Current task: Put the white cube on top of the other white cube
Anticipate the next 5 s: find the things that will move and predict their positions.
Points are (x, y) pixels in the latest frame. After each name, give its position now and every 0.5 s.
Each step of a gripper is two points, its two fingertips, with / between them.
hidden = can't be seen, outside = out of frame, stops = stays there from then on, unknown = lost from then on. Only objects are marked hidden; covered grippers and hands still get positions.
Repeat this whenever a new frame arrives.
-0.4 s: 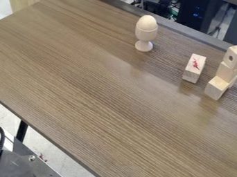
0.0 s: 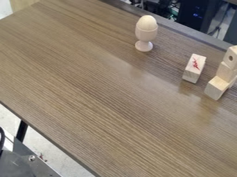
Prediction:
white wooden cube with hole: (232, 57) (232, 57) (232, 57) (232, 57) (232, 57) (232, 57) (232, 57) (232, 57) (232, 54) (232, 51) (219, 39)

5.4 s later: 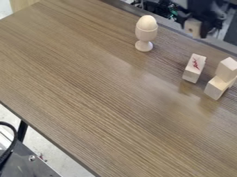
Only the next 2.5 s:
white wooden cube with hole: (193, 28) (191, 35) (192, 41) (197, 45) (200, 47) (201, 50)
black robot gripper: (184, 28)/(203, 37) (181, 37)/(200, 44) (181, 43)/(201, 50) (187, 48)/(206, 53) (188, 51)/(208, 57) (190, 54)/(210, 59)

